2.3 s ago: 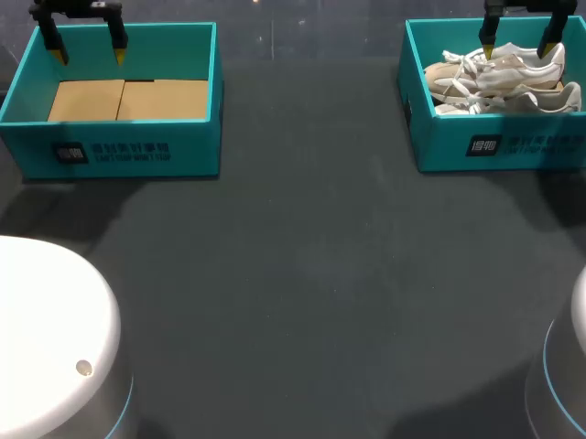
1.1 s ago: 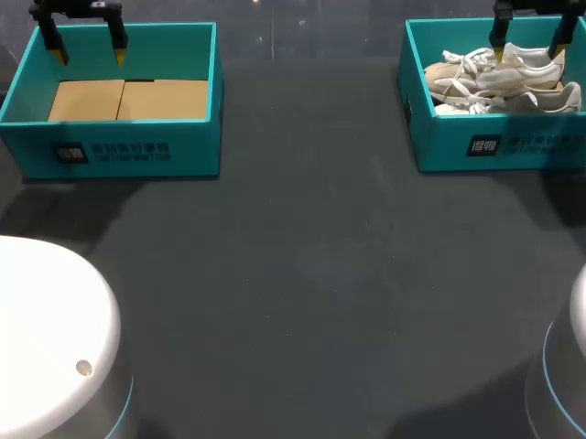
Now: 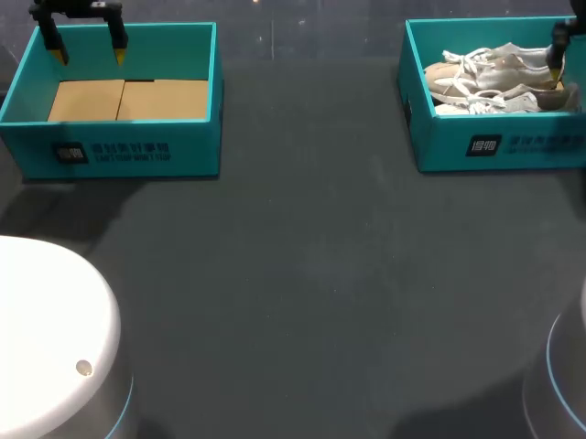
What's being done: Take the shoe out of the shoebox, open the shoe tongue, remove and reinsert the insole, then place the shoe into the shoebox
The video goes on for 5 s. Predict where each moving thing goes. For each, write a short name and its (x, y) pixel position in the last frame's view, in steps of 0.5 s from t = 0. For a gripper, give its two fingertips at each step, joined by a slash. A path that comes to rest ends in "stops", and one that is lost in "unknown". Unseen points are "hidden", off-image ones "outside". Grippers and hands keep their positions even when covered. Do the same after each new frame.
white sneaker: (507, 112) (507, 112) (507, 112) (507, 112) (507, 112) (507, 110) (510, 97) (508, 82) (507, 62) (508, 40) (511, 26)
robot's right gripper: (555, 82)/outside (558, 92)/outside (555, 102)/outside (556, 111)/(584, 109) (557, 119)/(578, 118) (563, 118)/(575, 117) (571, 111)/(577, 111) (574, 95)/(580, 95) (575, 68)/(582, 67) outside outside

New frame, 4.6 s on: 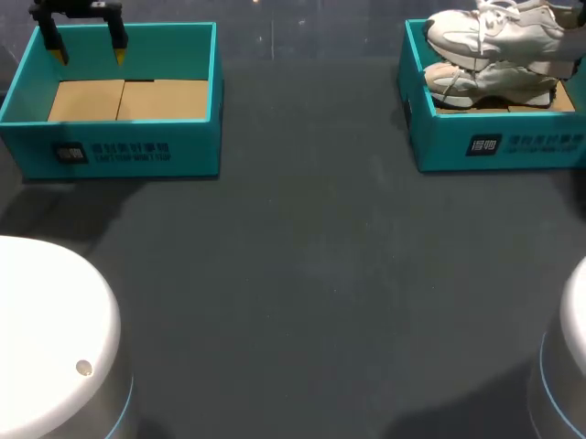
white sneaker: (507, 37) (512, 23) (485, 28) (454, 57) (423, 87) (384, 139) (348, 190) (337, 218) (325, 246) (316, 271) (316, 275)
robot's right gripper: outside outside (572, 29)/(580, 28) (528, 71)/(536, 70) (512, 91)/(521, 91) (489, 129)/(498, 129) (445, 175)/(453, 174) (442, 190)/(450, 189) (406, 240)/(414, 240) (404, 264)/(411, 264) (403, 269)/(410, 269)

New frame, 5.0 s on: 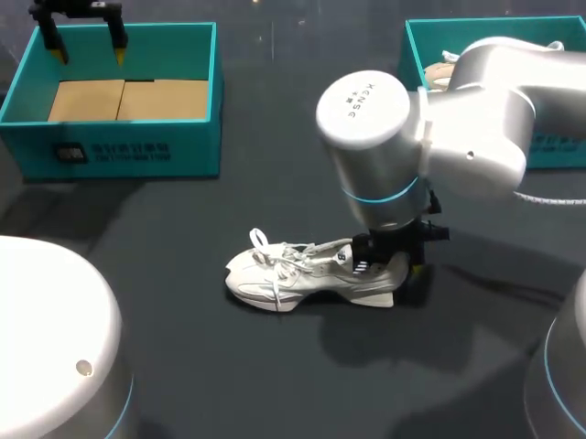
robot's right gripper: (403, 269)/(410, 269) (404, 271)/(411, 270) (394, 269)/(415, 267) (371, 258)/(422, 252) (376, 249)/(426, 230) (404, 252)/(444, 223) (436, 263)/(448, 226) (480, 276)/(469, 234) (488, 286)/(480, 239) (483, 297)/(476, 253) (479, 298)/(474, 257)

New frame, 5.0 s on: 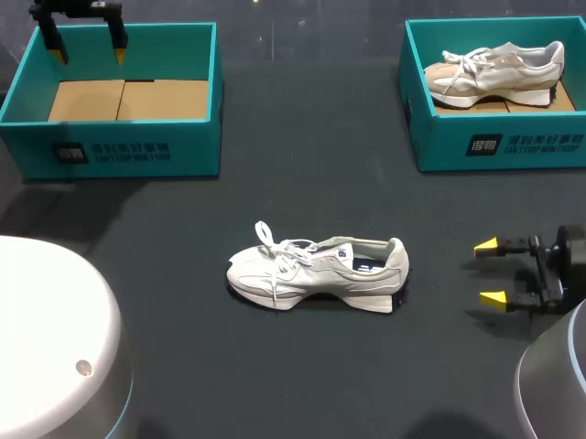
robot's right gripper: (479, 298)/(474, 257) (478, 299)/(474, 258) (478, 297)/(475, 257) (463, 297)/(462, 258) (446, 303)/(447, 263) (427, 303)/(432, 264) (410, 300)/(416, 261) (397, 298)/(403, 259) (387, 297)/(391, 258) (378, 299)/(381, 259) (372, 300)/(374, 260)

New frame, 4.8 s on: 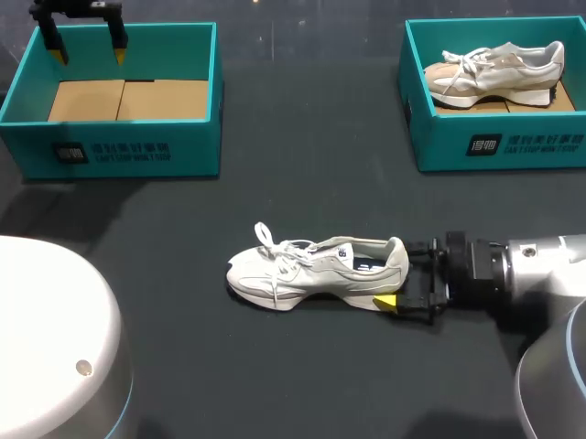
robot's left gripper: (70, 62)/(118, 62) (70, 62)/(118, 62) (70, 62)/(118, 62) (70, 62)/(118, 62) (70, 62)/(118, 62) (95, 93)/(147, 91) (137, 142)/(192, 143) (154, 156)/(210, 157) (188, 191)/(245, 193) (223, 214)/(280, 215) (257, 222)/(312, 218)

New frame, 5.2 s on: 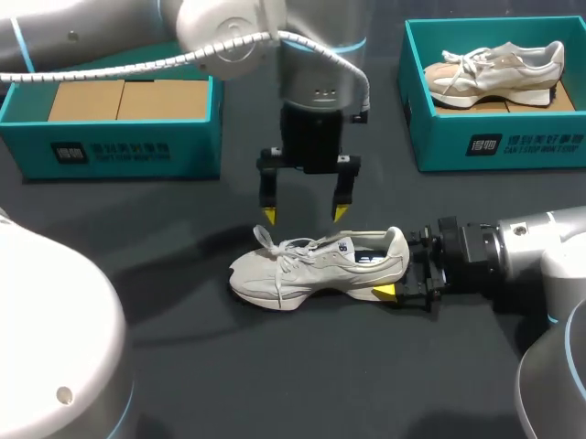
robot's left gripper: (276, 220)/(331, 217) (296, 224)/(348, 222) (315, 236)/(363, 241) (309, 242)/(353, 252) (306, 248)/(341, 259) (312, 245)/(332, 251) (320, 246)/(322, 246) (281, 242)/(283, 242) (256, 257)/(258, 257) (232, 265)/(255, 268) (231, 258)/(256, 260)

